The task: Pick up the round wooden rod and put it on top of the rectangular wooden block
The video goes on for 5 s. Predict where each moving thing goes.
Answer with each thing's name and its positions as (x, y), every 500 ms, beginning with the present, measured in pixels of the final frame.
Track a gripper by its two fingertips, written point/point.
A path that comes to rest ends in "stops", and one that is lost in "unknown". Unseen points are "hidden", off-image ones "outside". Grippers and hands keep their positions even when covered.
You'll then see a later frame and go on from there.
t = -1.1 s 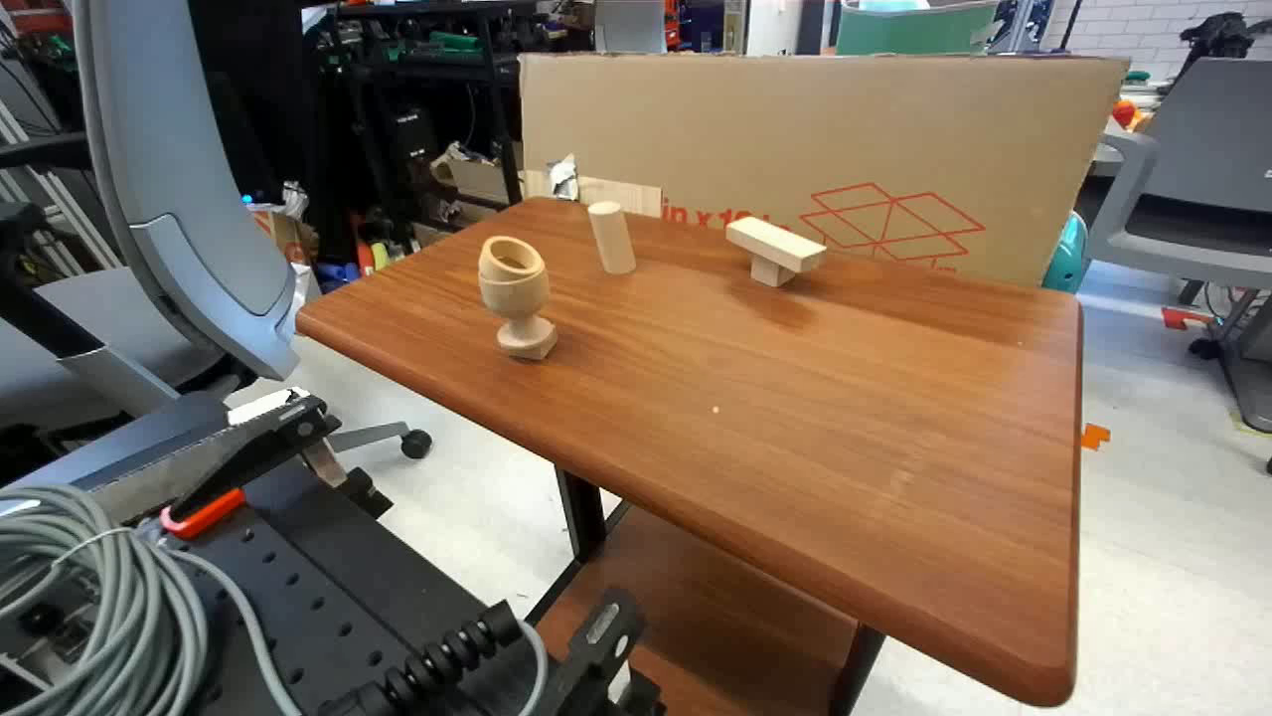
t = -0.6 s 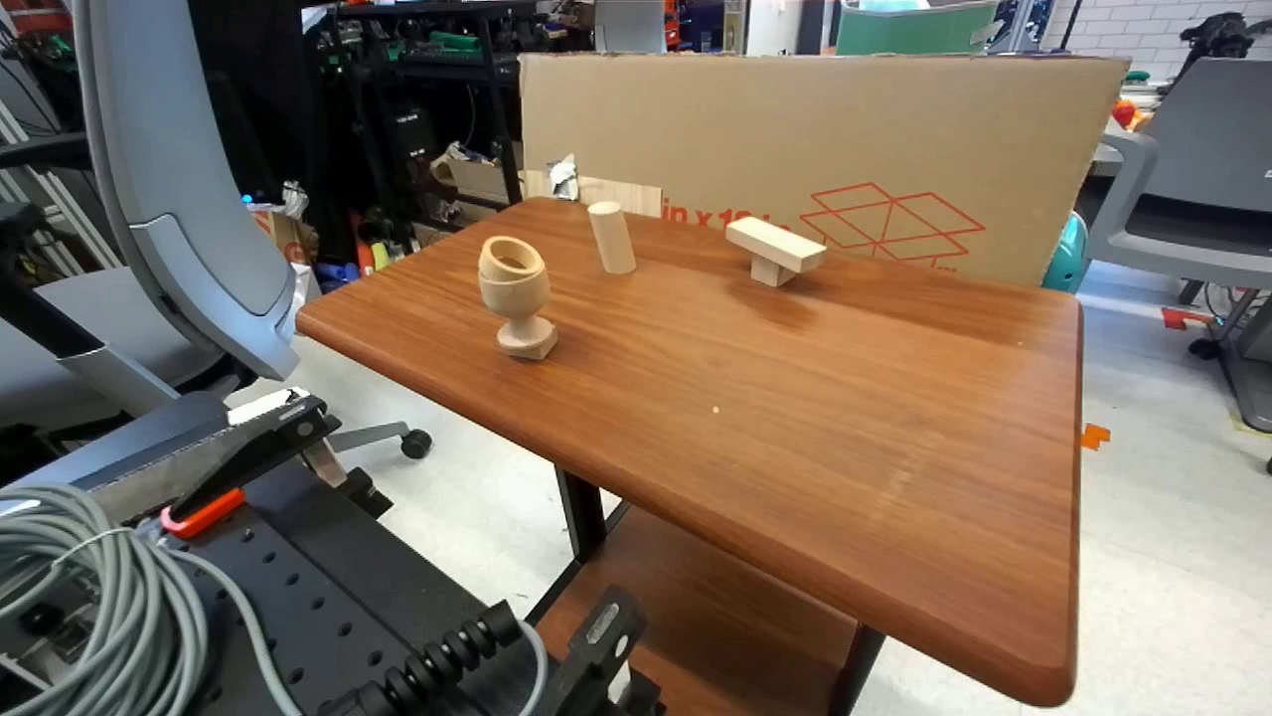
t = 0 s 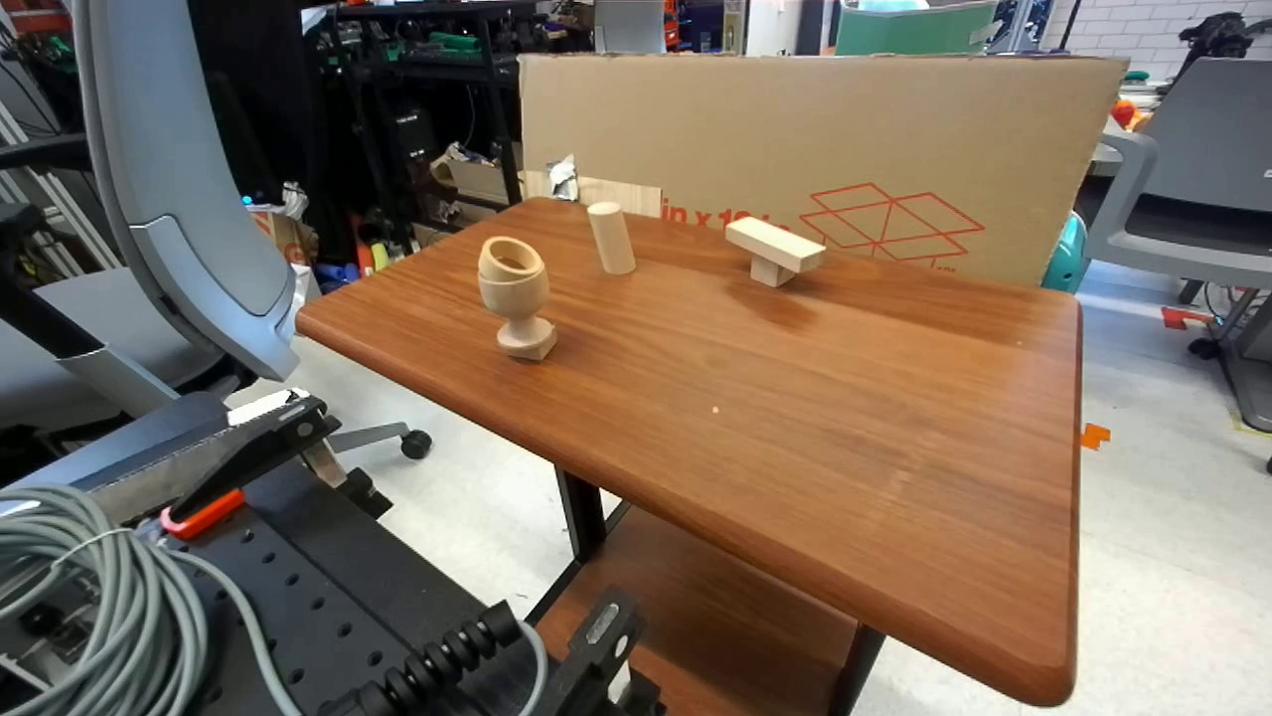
round wooden rod: (612, 237) (612, 237) (612, 237) (612, 237) (612, 237) (612, 237) (612, 237) (615, 236) (618, 235) (628, 223) (667, 165)
gripper: outside outside outside (668, 33)/(569, 54) (647, 72)/(555, 89) (655, 121)/(566, 136) (654, 169)/(568, 179) (655, 195)/(570, 203) (646, 222)/(585, 226) (633, 223)/(602, 226) (647, 134)/(615, 138)

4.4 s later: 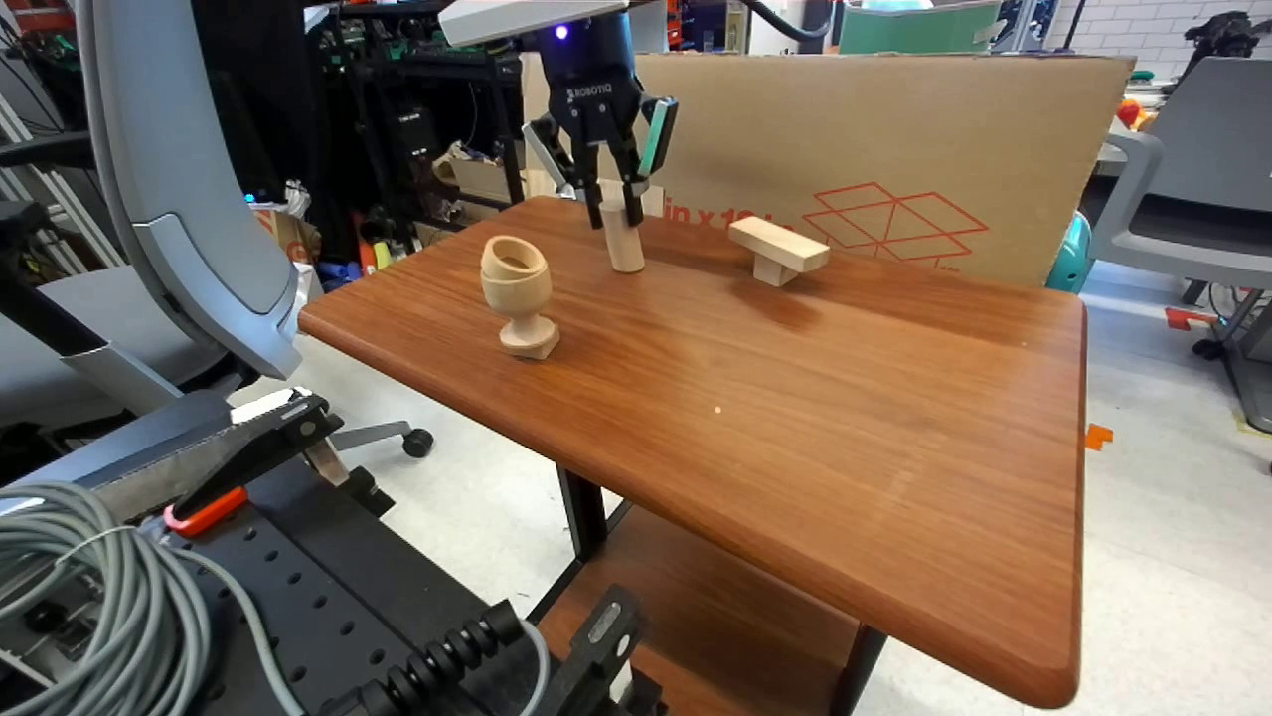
round wooden rod: (620, 235) (659, 177) (698, 119) (747, 101) (767, 135) (774, 170) (781, 187) (785, 195) stops
gripper: (633, 224)/(602, 227) (639, 159)/(607, 162) (700, 81)/(664, 86) (766, 86)/(727, 91) (787, 119)/(748, 123) (787, 162)/(750, 164) (798, 177)/(760, 179) (801, 182)/(764, 183) (804, 191)/(762, 193) (826, 164)/(733, 171) (793, 48)/(683, 71)

